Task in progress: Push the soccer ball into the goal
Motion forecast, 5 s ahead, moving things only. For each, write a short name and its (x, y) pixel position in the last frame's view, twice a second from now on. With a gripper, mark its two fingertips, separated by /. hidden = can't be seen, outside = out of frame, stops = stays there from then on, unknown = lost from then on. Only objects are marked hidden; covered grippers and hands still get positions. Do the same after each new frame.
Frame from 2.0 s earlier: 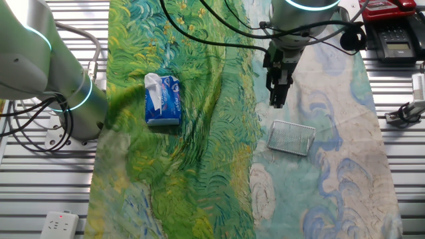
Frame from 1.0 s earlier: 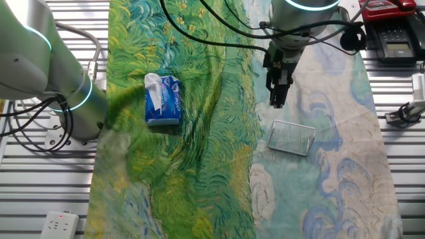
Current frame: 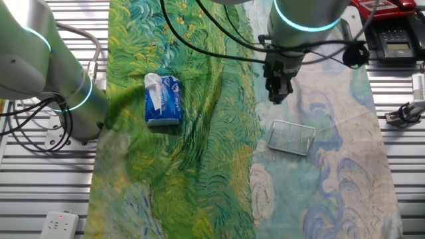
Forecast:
gripper: (268, 75)/(273, 100) (270, 86)/(271, 90) (271, 88)/(271, 88) (271, 88)/(271, 88) (271, 88)/(271, 88) (271, 88)/(271, 88) (271, 88)/(271, 88) (271, 88)/(271, 88) (271, 88)/(271, 88) (276, 81)/(276, 81) (302, 60)/(302, 60)

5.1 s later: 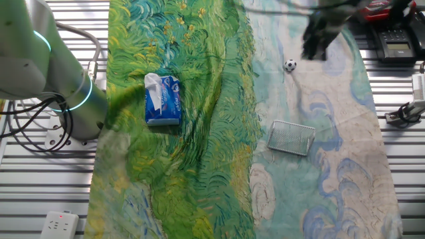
gripper: (306, 57)/(306, 57) (313, 53)/(313, 53) (310, 57)/(310, 57) (297, 69)/(297, 69) (295, 81)/(295, 81) (294, 83)/(294, 83) (292, 83)/(292, 83) (295, 78)/(295, 78) (304, 66)/(304, 66) (307, 63)/(307, 63) (308, 63)/(308, 63)

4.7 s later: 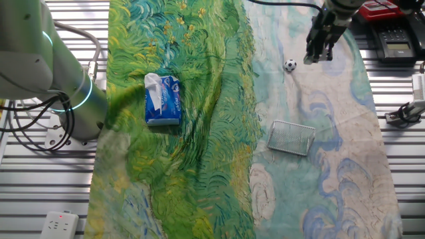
gripper: (306, 64)/(306, 64) (308, 63)/(308, 63) (307, 63)/(307, 63) (307, 61)/(307, 61) (308, 48)/(308, 48) (312, 37)/(312, 37) (311, 37)/(311, 37) (310, 37)/(310, 37) (310, 37)/(310, 37) (309, 40)/(309, 40) (304, 46)/(304, 46)

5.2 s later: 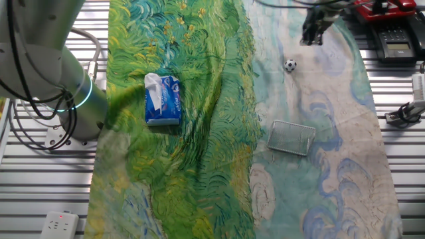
small black and white soccer ball: (290, 65) (290, 65) (290, 65) (293, 74) (296, 86) (299, 97) (302, 101) stops
gripper: (302, 47)/(302, 47) (297, 50)/(297, 50) (296, 50)/(296, 50) (295, 51)/(295, 51) (286, 71)/(286, 71) (302, 81)/(302, 81) (303, 81)/(303, 81) (306, 75)/(306, 75) (307, 73)/(307, 73) (307, 74)/(307, 74) (303, 73)/(303, 73)

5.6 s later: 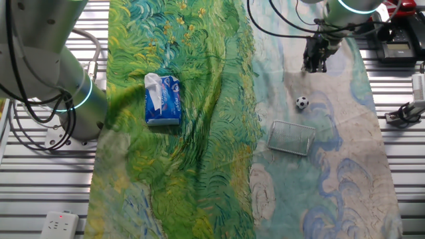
small black and white soccer ball: (302, 102) (302, 102) (302, 102) (302, 102) (302, 102) (302, 102) hidden hidden (307, 103) (308, 110) (308, 123)
gripper: (304, 73)/(304, 73) (304, 73)/(304, 73) (303, 74)/(303, 74) (299, 80)/(299, 80) (296, 89)/(296, 89) (293, 103)/(293, 103) (288, 114)/(288, 114) (295, 98)/(295, 98) (307, 93)/(307, 93) (306, 105)/(306, 105) (306, 114)/(306, 114)

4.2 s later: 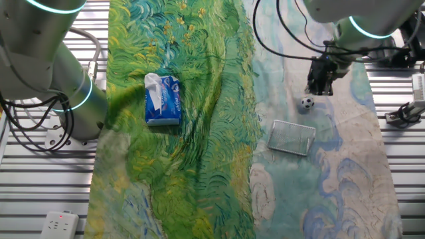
small black and white soccer ball: (307, 103) (308, 115) (308, 129) (308, 130) (308, 130) (305, 130) (301, 130) stops
gripper: (308, 95)/(308, 95) (305, 110)/(305, 110) (308, 113)/(308, 113) (312, 115)/(312, 115) (311, 121)/(311, 121) (305, 122)/(305, 122) (304, 121)/(304, 121) (314, 112)/(314, 112) (312, 109)/(312, 109) (305, 111)/(305, 111) (303, 113)/(303, 113)

